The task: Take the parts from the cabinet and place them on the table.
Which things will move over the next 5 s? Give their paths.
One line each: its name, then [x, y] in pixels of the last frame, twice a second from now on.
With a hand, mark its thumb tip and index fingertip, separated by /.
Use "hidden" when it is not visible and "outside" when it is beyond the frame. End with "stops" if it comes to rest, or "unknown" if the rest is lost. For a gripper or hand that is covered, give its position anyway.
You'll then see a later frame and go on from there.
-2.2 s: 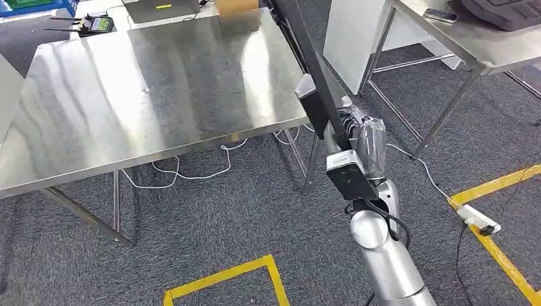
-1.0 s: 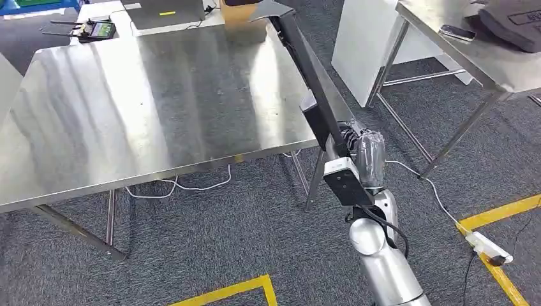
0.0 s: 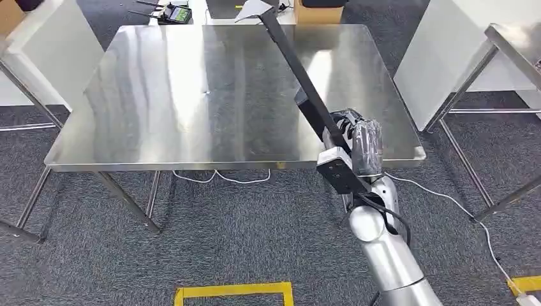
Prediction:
long black plastic panel: [309, 87] [306, 88] [315, 79] [357, 50] [345, 49] [340, 55] [347, 60] [363, 92] [378, 128] [389, 150] [392, 156]
right robot hand: [326, 132]/[334, 118] [325, 131]/[333, 116] [336, 123]/[344, 107] [369, 93]/[376, 72] [358, 93]/[368, 73] [356, 101]/[365, 79] [363, 106]/[371, 84] [358, 116]/[367, 98] [355, 129]/[365, 114] [368, 146]/[378, 131] [357, 163]/[371, 134]

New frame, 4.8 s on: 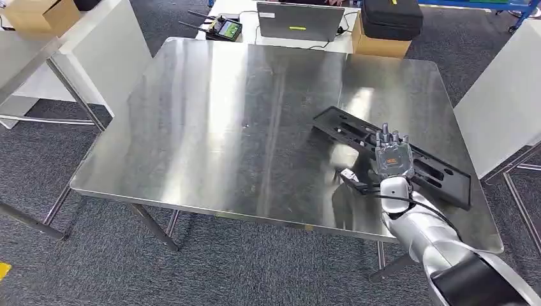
long black plastic panel: [392, 156] [392, 156] [396, 156] [394, 155] [383, 149] [374, 136] [373, 122] [369, 104] [370, 87] [371, 70] [368, 56]
right robot hand: [368, 156]/[379, 131] [340, 173]/[360, 139] [295, 156]/[319, 102] [322, 228]/[373, 150] [332, 223]/[346, 171] [324, 228]/[330, 197] [281, 262]/[287, 243] outside outside outside outside

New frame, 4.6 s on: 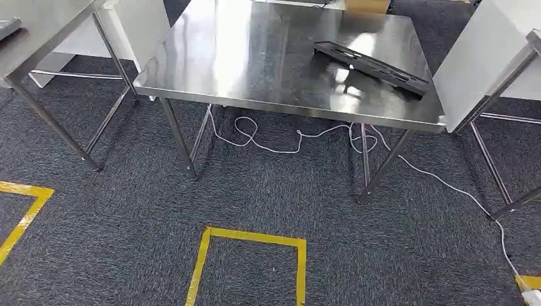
long black plastic panel: [371, 67] [368, 54] [366, 40] [368, 28] [360, 19] [362, 15] [375, 15] [425, 25] [487, 44] hidden hidden
human hand: outside outside outside outside [510, 298]/[514, 290] [499, 279]/[504, 272] [498, 280]/[503, 272] outside outside outside outside

